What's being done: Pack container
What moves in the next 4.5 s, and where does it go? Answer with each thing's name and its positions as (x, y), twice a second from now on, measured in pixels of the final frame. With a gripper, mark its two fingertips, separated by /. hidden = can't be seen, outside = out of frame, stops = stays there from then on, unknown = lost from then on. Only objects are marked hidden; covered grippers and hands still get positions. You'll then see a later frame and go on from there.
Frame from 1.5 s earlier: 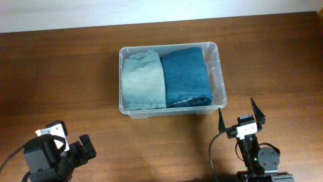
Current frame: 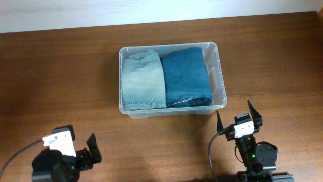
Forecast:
left gripper: (71, 126)/(93, 133) (68, 117)/(99, 112) (76, 118)/(106, 116) stops

